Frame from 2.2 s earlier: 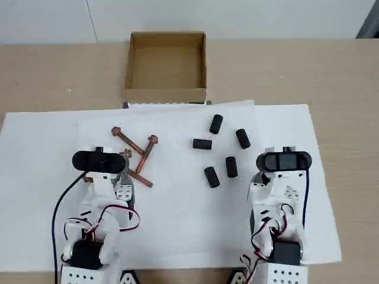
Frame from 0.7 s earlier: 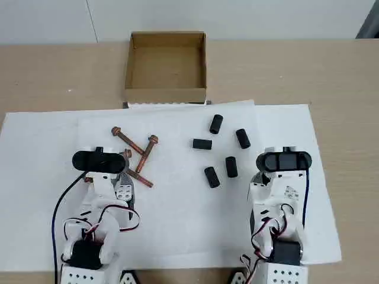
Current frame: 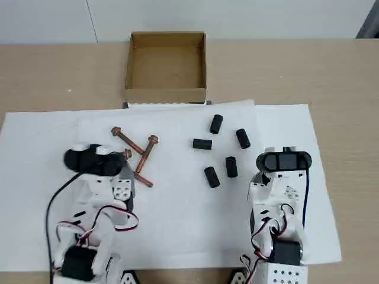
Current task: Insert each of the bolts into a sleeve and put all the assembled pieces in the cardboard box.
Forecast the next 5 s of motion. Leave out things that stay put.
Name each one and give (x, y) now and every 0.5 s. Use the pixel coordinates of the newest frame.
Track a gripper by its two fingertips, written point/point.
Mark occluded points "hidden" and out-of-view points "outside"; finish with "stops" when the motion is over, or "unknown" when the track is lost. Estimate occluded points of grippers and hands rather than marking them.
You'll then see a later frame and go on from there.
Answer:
black sleeve: (243, 138) (243, 138) (243, 138) (243, 138) (243, 138) (243, 138) (243, 138) (242, 139) (240, 139) (241, 133) (243, 130)
left gripper: (117, 156)/(123, 155) (113, 145)/(120, 145) (107, 140)/(114, 140) (100, 142)/(107, 142) (100, 142)/(107, 142) (107, 138)/(116, 138) (111, 137)/(124, 137) (113, 137)/(131, 135) (113, 137)/(131, 135) (130, 134)/(147, 137) (140, 135)/(157, 137)
right gripper: (259, 173)/(265, 172) (259, 173)/(265, 172) (257, 172)/(264, 171) (253, 168)/(260, 167) (254, 148)/(261, 147) (245, 136)/(256, 134) (234, 130)/(253, 132) (228, 133)/(250, 133) (230, 141)/(247, 135) (232, 136)/(248, 129) (233, 134)/(249, 127)

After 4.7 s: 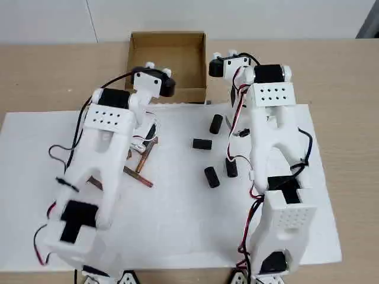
copper-colored bolt: (146, 154) (146, 154) (146, 154) (146, 155) (146, 156) (142, 133) (142, 127) (142, 126) (144, 128) (147, 139) (156, 153)
black sleeve: (243, 130) (243, 130) (243, 130) (243, 130) (243, 130) hidden hidden hidden (232, 154) (195, 168) (184, 180)
left gripper: (139, 133)/(156, 138) (140, 135)/(157, 137) (141, 134)/(158, 136) (145, 143)/(158, 148) (146, 145)/(156, 150) (142, 123)/(151, 127) (140, 120)/(150, 122) (139, 122)/(149, 124) (138, 126)/(149, 125) (137, 131)/(148, 127) (147, 145)/(159, 140)
right gripper: (233, 134)/(249, 127) (233, 134)/(249, 127) (233, 134)/(249, 127) (233, 134)/(249, 127) (233, 134)/(249, 127) (238, 124)/(253, 120) (237, 132)/(252, 130) (235, 146)/(250, 145) (223, 160)/(238, 159) (189, 174)/(202, 167) (178, 186)/(191, 175)

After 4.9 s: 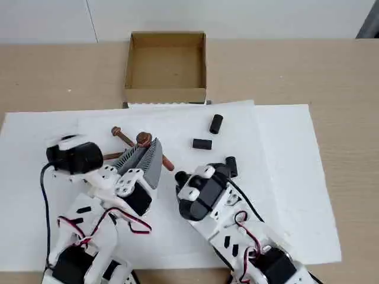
copper-colored bolt: (155, 151) (163, 161) (171, 170) (177, 179) (185, 180) (197, 171) (206, 154) (196, 91) (181, 65) (172, 56) hidden
black sleeve: (184, 180) (184, 181) (185, 182) (186, 183) hidden (198, 170) (206, 155) (196, 92) (181, 65) (172, 57) hidden
left gripper: (145, 143)/(157, 138) (154, 152)/(166, 149) (162, 161)/(175, 159) (170, 167)/(182, 167) (162, 159)/(194, 168) (133, 142)/(143, 144) (126, 154)/(132, 154) (128, 163)/(134, 163) (130, 167)/(135, 168) stops
right gripper: (178, 186)/(191, 175) (179, 186)/(191, 175) (179, 186)/(192, 174) (179, 186)/(192, 173) (181, 185)/(194, 174) (190, 177)/(203, 169) (198, 160)/(212, 154) (189, 99)/(203, 96) (176, 75)/(189, 70) (168, 69)/(184, 62) (169, 73)/(191, 64)

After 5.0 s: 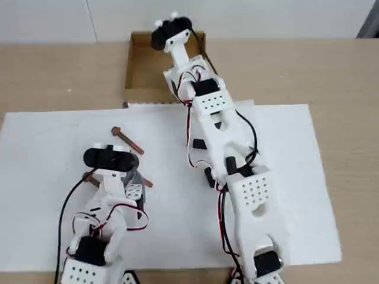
black sleeve: (216, 124) (216, 124) (216, 124) (216, 124) (216, 125) (216, 126) (213, 117) (214, 91) (232, 99) (257, 167) (253, 180)
left gripper: (130, 170)/(136, 170) (130, 170)/(136, 170) (130, 170)/(136, 170) (130, 170)/(136, 170) (130, 170)/(136, 170) (130, 170)/(136, 170) (128, 162)/(134, 162) (122, 149)/(129, 148) (120, 137)/(127, 136) (114, 130)/(121, 126) (117, 131)/(127, 123)
right gripper: (169, 73)/(191, 64) (183, 80)/(203, 75) (196, 99)/(216, 98) (203, 118)/(223, 118) (206, 123)/(224, 123) (208, 124)/(224, 124) (206, 116)/(221, 115) (207, 93)/(222, 92) (221, 105)/(239, 104) (248, 170)/(264, 170) (244, 182)/(260, 184)

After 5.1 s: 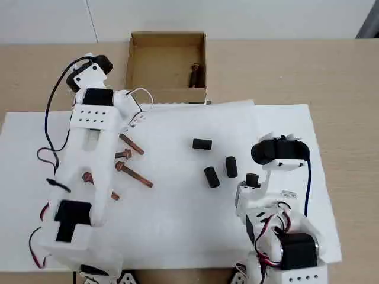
copper-colored bolt: (127, 140) (127, 140) (127, 140) (127, 140) (132, 134) (144, 119) (155, 104) (154, 112) (149, 126) (144, 140) (139, 142)
black sleeve: (252, 182) (252, 182) (252, 182) (252, 182) (251, 182) (249, 180) (247, 178) (230, 174) (209, 169) (188, 163) (172, 167)
left gripper: (117, 131)/(128, 122) (114, 140)/(130, 127) (113, 140)/(132, 126) (115, 141)/(129, 130) (122, 134)/(133, 126) (135, 113)/(145, 108) (147, 92)/(157, 89) (145, 100)/(156, 98) (140, 116)/(151, 112) (134, 131)/(146, 127) (128, 137)/(140, 131)
right gripper: (243, 185)/(259, 186) (243, 185)/(259, 186) (243, 185)/(259, 186) (243, 185)/(259, 186) (242, 184)/(259, 185) (240, 183)/(257, 183) (238, 182)/(254, 181) (221, 178)/(237, 175) (201, 174)/(216, 169) (181, 169)/(195, 163) (165, 175)/(179, 164)

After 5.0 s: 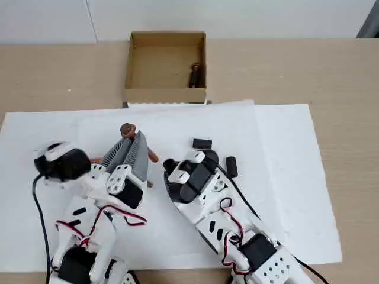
copper-colored bolt: (139, 142) (139, 143) (146, 146) (155, 154) (164, 161) (174, 166) (186, 159) (197, 153) (190, 111) (179, 69) (170, 55)
black sleeve: (172, 167) (164, 169) (165, 169) (167, 169) (170, 168) (174, 167) (185, 160) (197, 154) (190, 112) (179, 71) (171, 56)
left gripper: (128, 137)/(140, 131) (127, 137)/(139, 131) (133, 140)/(146, 134) (140, 147)/(158, 143) (148, 154)/(169, 152) (150, 159)/(173, 158) (131, 155)/(146, 154) (113, 151)/(118, 151) (113, 161)/(119, 161) (114, 172)/(120, 173) (114, 173)/(120, 175)
right gripper: (165, 175)/(179, 164) (158, 176)/(172, 163) (158, 176)/(172, 163) (161, 174)/(174, 161) (163, 173)/(177, 159) (167, 171)/(181, 157) (178, 164)/(192, 154) (189, 157)/(203, 151) (183, 118)/(197, 113) (173, 79)/(187, 75) (166, 64)/(179, 58)

